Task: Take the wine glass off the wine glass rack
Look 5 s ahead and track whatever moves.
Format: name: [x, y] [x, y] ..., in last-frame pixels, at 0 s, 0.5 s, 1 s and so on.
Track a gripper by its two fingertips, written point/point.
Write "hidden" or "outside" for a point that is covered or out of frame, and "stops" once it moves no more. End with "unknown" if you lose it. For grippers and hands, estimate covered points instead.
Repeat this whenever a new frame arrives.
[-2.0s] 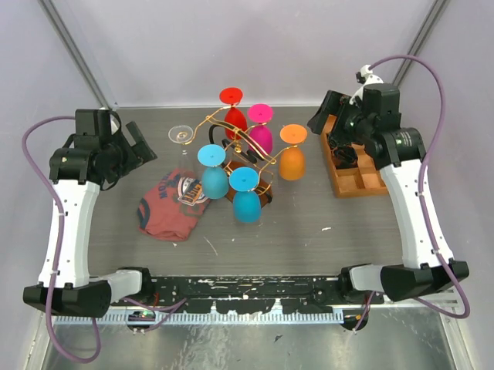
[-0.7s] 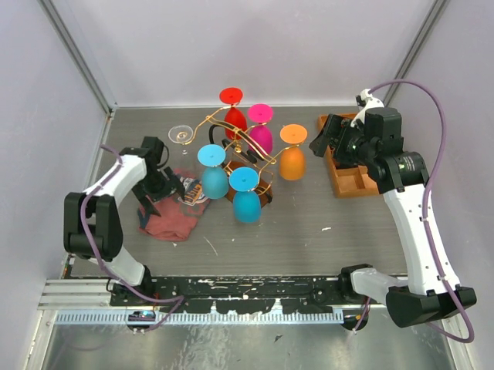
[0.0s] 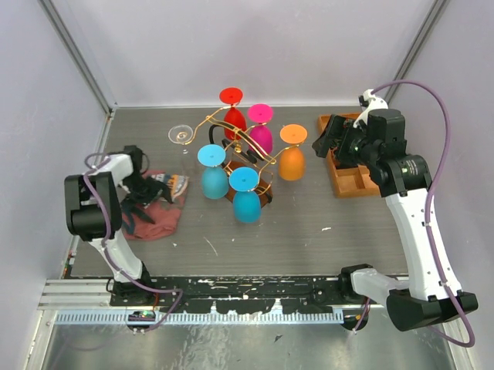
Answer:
red printed shirt: [152, 204] [128, 204] [126, 202] [119, 201] stops
orange wine glass: [293, 153] [293, 153] [293, 153] [293, 153] [293, 153] [293, 153] [295, 154] [301, 148] [307, 149] [296, 151] [294, 131]
robot's left gripper: [153, 221]/[169, 203] [139, 200]/[156, 181] [143, 218]/[162, 202] [123, 212]/[142, 194] [133, 204]/[155, 186] [133, 206]/[155, 188] [134, 206]/[155, 188] [135, 206]/[157, 188] [136, 205]/[158, 187] [140, 209]/[161, 191] [142, 211]/[163, 193]
robot's right gripper: [315, 145]/[344, 150] [315, 145]/[344, 150] [307, 142]/[334, 146] [303, 134]/[319, 138] [304, 126]/[314, 129] [299, 127]/[306, 130] [299, 129]/[301, 130] [301, 126]/[301, 126] [311, 126]/[311, 126] [300, 128]/[300, 128] [296, 114]/[296, 114]

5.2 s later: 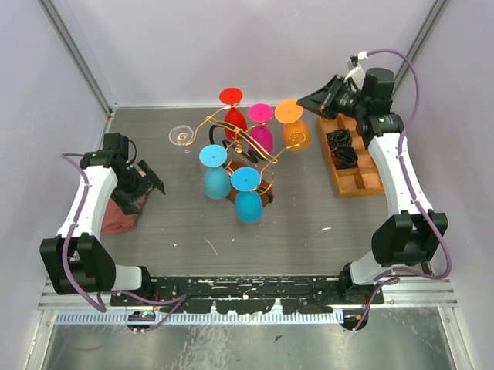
orange wine glass: [293, 125] [345, 126] [399, 190] [418, 225] [421, 229] [420, 231] [420, 227] [419, 222] [420, 217] [416, 213] [407, 208]
robot's left gripper: [142, 211]/[163, 193] [143, 210]/[164, 192] [146, 210]/[167, 192] [151, 215]/[171, 197] [156, 218]/[176, 200] [160, 218]/[179, 200] [160, 220]/[179, 202] stops
robot's right gripper: [300, 102]/[300, 102] [348, 100]/[348, 100] [389, 168]/[389, 168] [403, 198]/[403, 198] [401, 206]/[401, 206] [393, 214]/[393, 214] [389, 213]/[391, 212] [389, 210]/[390, 210] [388, 210]/[388, 210] [385, 207]/[385, 207] [378, 206]/[378, 206]

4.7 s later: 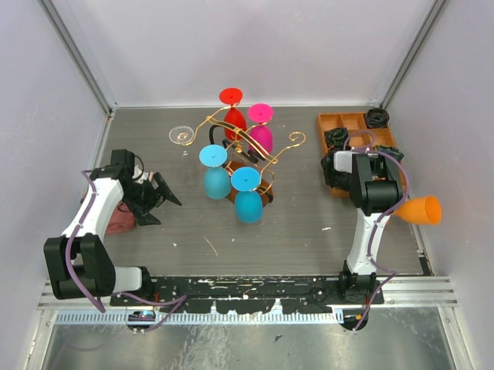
orange wine glass: [412, 211] [401, 206] [393, 201] [389, 191] [405, 209] [408, 211] [400, 205] [392, 203] [386, 205] [383, 207] [383, 207]
wooden compartment tray: [361, 153] [361, 153] [360, 153] [360, 143] stops
robot's left gripper: [161, 222]/[180, 204] [161, 222]/[179, 204] [161, 225]/[180, 207] [160, 226]/[179, 208] [159, 225]/[179, 207] [159, 228]/[178, 211] [158, 228]/[178, 211] [159, 228]/[179, 211] [158, 228]/[178, 211] [155, 226]/[176, 209] [148, 221]/[169, 204]
robot's right gripper: [381, 205]/[382, 205] [375, 201]/[375, 201] [362, 192]/[363, 192] [361, 178]/[361, 178] [378, 203]/[378, 203] [378, 210]/[379, 210] [371, 210]/[373, 210] [364, 210]/[372, 208] [351, 205]/[369, 201] [334, 181]/[353, 184] [332, 103]/[344, 109]

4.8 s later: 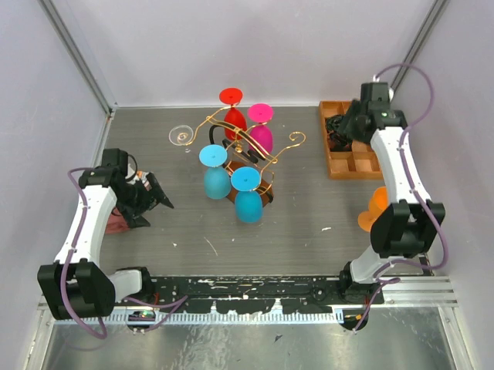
pink wine glass: [260, 129] [260, 129] [260, 129] [259, 130] [259, 131] [264, 128] [272, 128] [279, 131] [290, 117] [300, 103] [312, 98]
red wine glass: [234, 114] [234, 114] [234, 114] [234, 114] [234, 114] [232, 115] [234, 115] [241, 114] stops
robot's right gripper: [342, 133]/[357, 139] [294, 91]/[305, 95] [267, 105]/[277, 108] [262, 108]/[271, 110] [263, 109]/[270, 110] [263, 108]/[263, 108] [275, 106]/[275, 106] [281, 110]/[281, 110] [263, 103]/[263, 104] [290, 74]/[290, 74] [296, 84]/[296, 84]

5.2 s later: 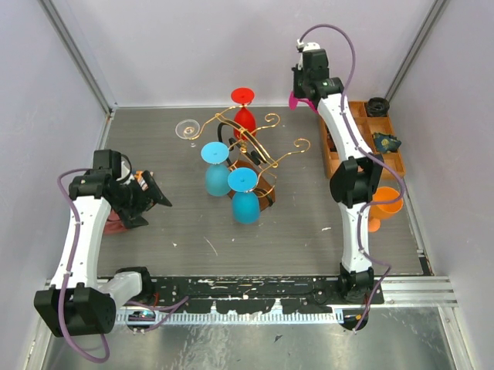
pink wine glass: [316, 103] [337, 101] [357, 100] [355, 91] [341, 90] [319, 95] [312, 100] [309, 105] stops
robot's left gripper: [148, 222]/[170, 204] [151, 222]/[172, 204] [152, 222]/[172, 203] [156, 220]/[175, 201] [160, 216]/[178, 197] [162, 215]/[178, 195] [164, 215]/[180, 196] [165, 221]/[181, 202] [164, 224]/[181, 205] [165, 228]/[181, 210] [167, 233]/[183, 215]
robot's right gripper: [299, 91]/[300, 91] [314, 101]/[314, 101] [327, 109]/[327, 109] [327, 103]/[327, 103] [317, 109]/[317, 109] [296, 115]/[296, 115] [293, 123]/[294, 122] [292, 131]/[295, 122] [290, 138]/[297, 120] [290, 148]/[297, 132] [287, 160]/[298, 146]

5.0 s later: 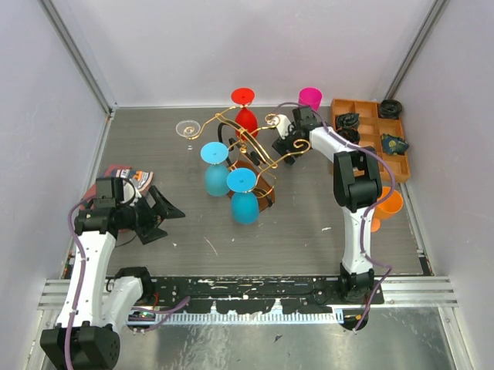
red wine glass: [245, 114] [245, 114] [245, 114] [245, 114] [245, 114] [245, 114] [248, 112] [257, 109] [257, 112] [235, 118] [233, 98]
clear wine glass: [192, 163] [192, 163] [192, 163] [192, 163] [192, 163] [192, 163] [192, 163] [194, 161] [201, 155] [199, 160] [199, 160]
robot's left gripper: [167, 233]/[183, 214] [168, 232]/[184, 214] [166, 234]/[182, 216] [168, 240]/[183, 220] [166, 246]/[182, 226] [167, 246]/[182, 226] [167, 248]/[183, 228] [168, 249]/[184, 229] [168, 249]/[184, 230] stops
robot's right gripper: [287, 161]/[298, 148] [298, 160]/[311, 153] [323, 95]/[347, 93] [277, 69]/[293, 71] [257, 91]/[267, 97] [248, 90]/[257, 96] [246, 91]/[247, 92] [254, 89]/[255, 89] [253, 93]/[253, 94] [230, 99]/[230, 99] [230, 80]/[230, 80]

